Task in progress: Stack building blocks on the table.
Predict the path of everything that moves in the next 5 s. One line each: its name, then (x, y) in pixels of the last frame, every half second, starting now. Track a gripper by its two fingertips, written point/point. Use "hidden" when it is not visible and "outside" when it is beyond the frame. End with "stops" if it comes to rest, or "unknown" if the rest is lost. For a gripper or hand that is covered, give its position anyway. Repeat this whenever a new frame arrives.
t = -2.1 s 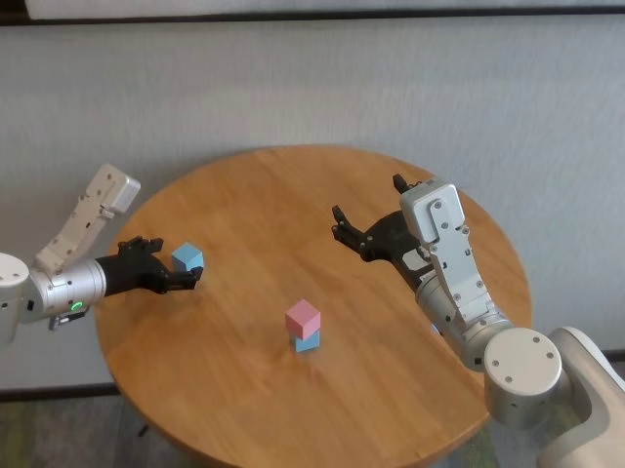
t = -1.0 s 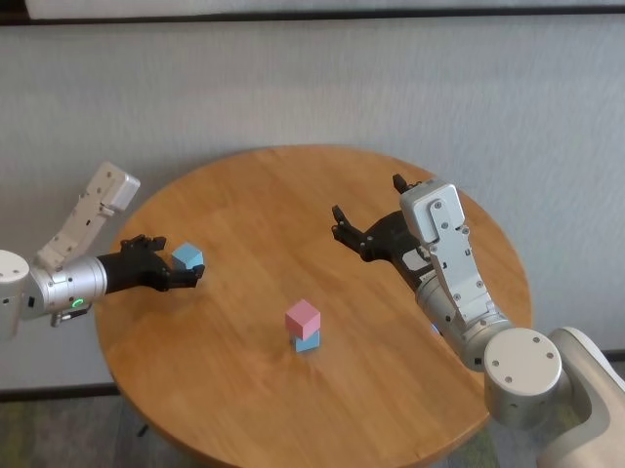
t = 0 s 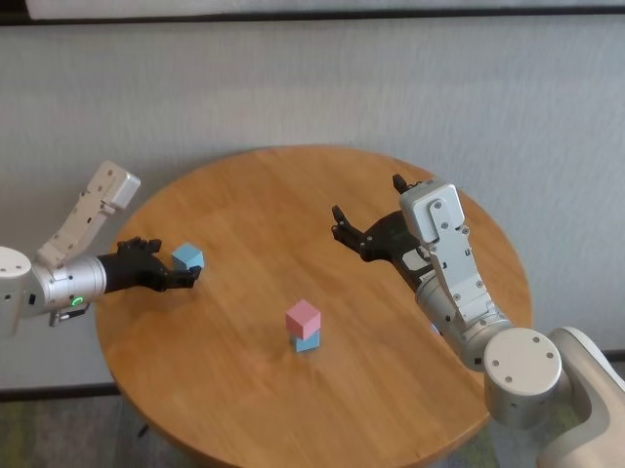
light blue cube: (187, 258) (187, 258) (187, 258) (187, 258) (187, 258) (186, 258) (184, 257) (183, 255) (190, 253) (197, 252) (206, 252)
left gripper: (160, 242)/(199, 268) (161, 240)/(200, 266) (162, 237)/(201, 264) (162, 236)/(202, 262) (163, 237)/(201, 261) (166, 238)/(199, 260) (170, 241)/(195, 258) (174, 242)/(193, 256) (181, 240)/(200, 255) (188, 238)/(206, 254) (197, 237)/(215, 254)

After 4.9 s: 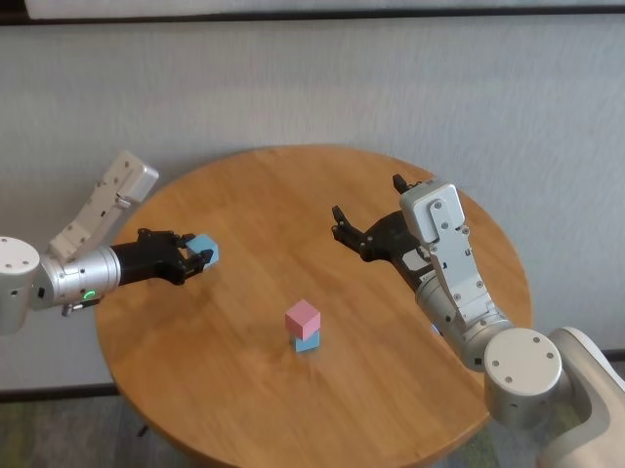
light blue cube: (202, 251) (219, 255) (236, 260) (253, 265) (287, 281) (299, 281) (304, 285) (303, 291) (307, 295) (306, 299) (305, 302)
left gripper: (193, 236)/(212, 253) (211, 240)/(229, 260) (228, 244)/(246, 267) (245, 248)/(263, 274) (280, 262)/(296, 288) (293, 262)/(307, 288) (299, 265)/(312, 292) (299, 271)/(313, 297) (301, 275)/(316, 300) (301, 279)/(315, 304) (299, 282)/(313, 306)

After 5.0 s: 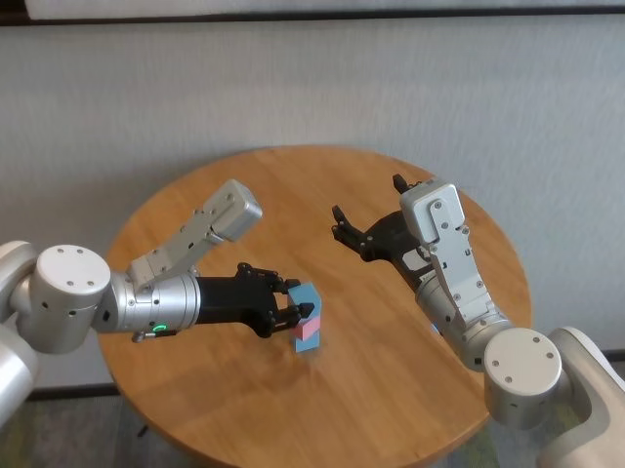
left gripper: (299, 282)/(313, 306) (302, 281)/(316, 305) (299, 281)/(313, 305) (298, 281)/(313, 305) (298, 281)/(313, 305) (299, 281)/(313, 304) (295, 275)/(317, 310) (277, 251)/(310, 294) (241, 199)/(286, 245) (221, 183)/(273, 224) (206, 175)/(263, 209)
right gripper: (335, 208)/(395, 176) (335, 208)/(395, 176) (335, 208)/(395, 176) (335, 208)/(395, 176) (335, 208)/(395, 176) (335, 208)/(395, 176) (335, 208)/(395, 176) (333, 208)/(393, 177) (327, 209)/(388, 178) (345, 217)/(407, 188) (368, 226)/(431, 200)

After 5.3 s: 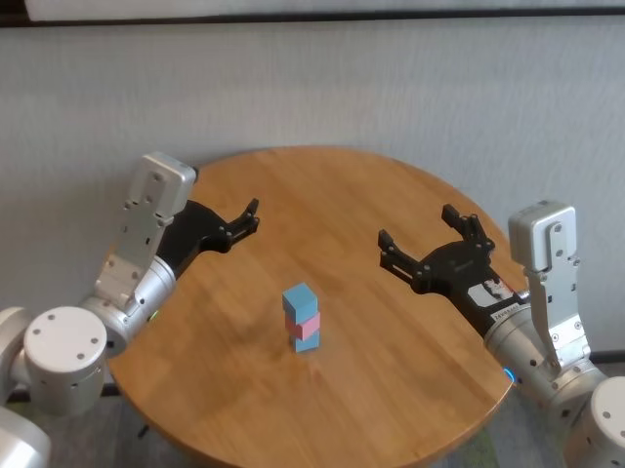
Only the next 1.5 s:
left gripper: (196, 170)/(257, 201) (203, 178)/(262, 211) (209, 184)/(268, 218) (216, 187)/(274, 222)

